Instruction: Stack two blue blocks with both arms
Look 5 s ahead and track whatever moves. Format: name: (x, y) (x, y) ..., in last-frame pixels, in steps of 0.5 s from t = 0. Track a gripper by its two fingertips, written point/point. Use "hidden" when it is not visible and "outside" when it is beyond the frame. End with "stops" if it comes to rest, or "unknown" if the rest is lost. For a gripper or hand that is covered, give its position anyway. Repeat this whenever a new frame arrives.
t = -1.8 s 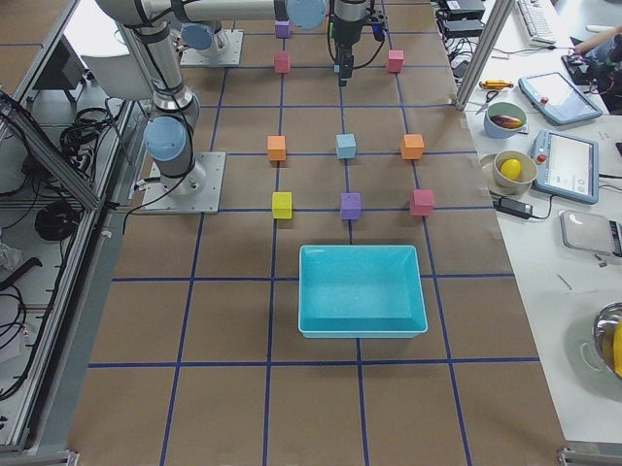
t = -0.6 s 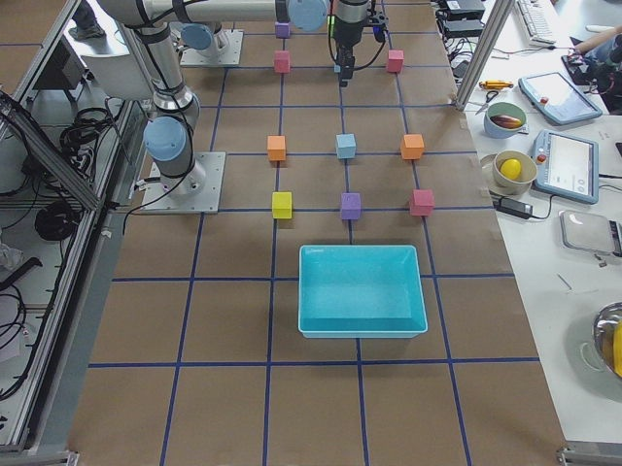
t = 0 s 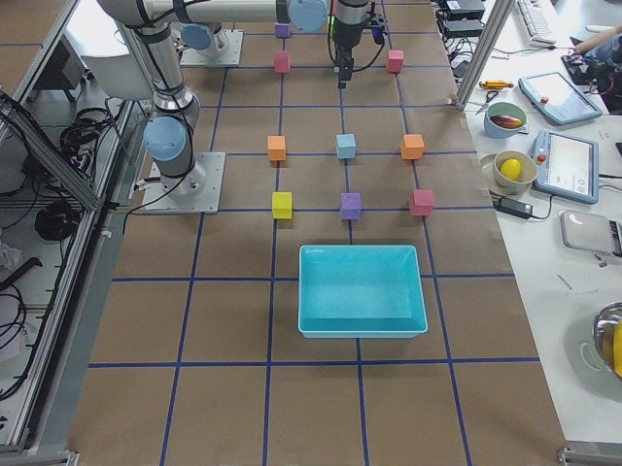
light blue block: (346, 146) (346, 146) (346, 146) (346, 146) (346, 146) (345, 146) (345, 146) (344, 147) (345, 147) (340, 135) (326, 106)
light blue block: (341, 62) (341, 62) hidden hidden hidden hidden hidden (357, 41) stops
left gripper: (341, 88)/(347, 81) (339, 91)/(346, 83) (339, 101)/(346, 93) (346, 117)/(353, 110) (360, 139)/(367, 132) (358, 146)/(365, 139) (353, 151)/(359, 142) (350, 154)/(355, 145) (350, 155)/(354, 146) (344, 143)/(348, 135) (331, 114)/(333, 105)
right gripper: (341, 65)/(341, 58) (341, 66)/(341, 58) (341, 66)/(341, 58) (342, 65)/(342, 57) (344, 62)/(344, 55) (349, 56)/(349, 49) (354, 49)/(354, 42) stops

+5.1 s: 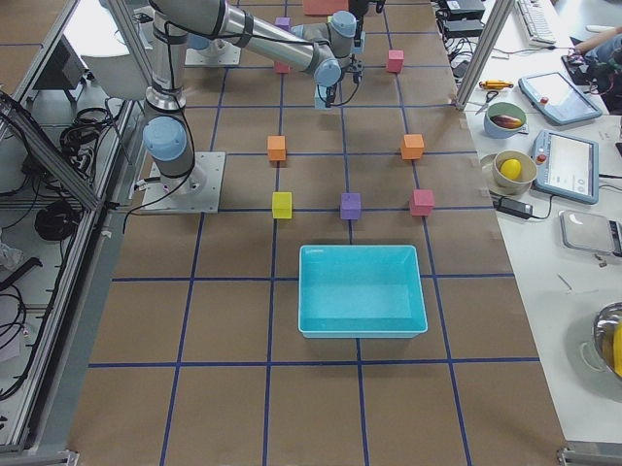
light blue block: (357, 43) (356, 43) (355, 43) (354, 43) (354, 44) (343, 55) (330, 69) (318, 83) (313, 88) stops
left gripper: (328, 106)/(329, 97) (324, 107)/(326, 98) (320, 108)/(322, 99) (320, 108)/(322, 99) (323, 105)/(327, 96) (331, 99)/(334, 91) (339, 93)/(342, 84) (348, 87)/(349, 78) (346, 86)/(347, 77) (340, 86)/(342, 77) (336, 86)/(339, 78)
right gripper: (357, 47)/(357, 40) (356, 47)/(356, 40) (356, 47)/(356, 40) (355, 48)/(355, 40) (355, 48)/(355, 41) (344, 59)/(344, 52) (331, 73)/(331, 66) (318, 87)/(318, 80) (318, 86)/(317, 78) (321, 80)/(320, 71) (325, 74)/(323, 66)

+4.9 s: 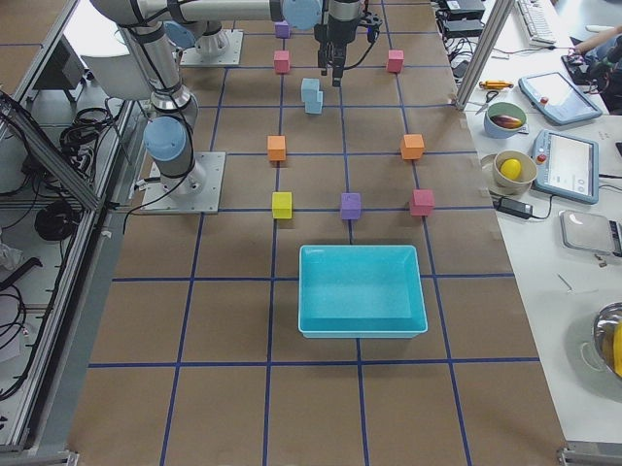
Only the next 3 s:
right gripper: (324, 76)/(322, 67) (329, 71)/(327, 62) (334, 66)/(333, 57) (339, 60)/(339, 53) stops

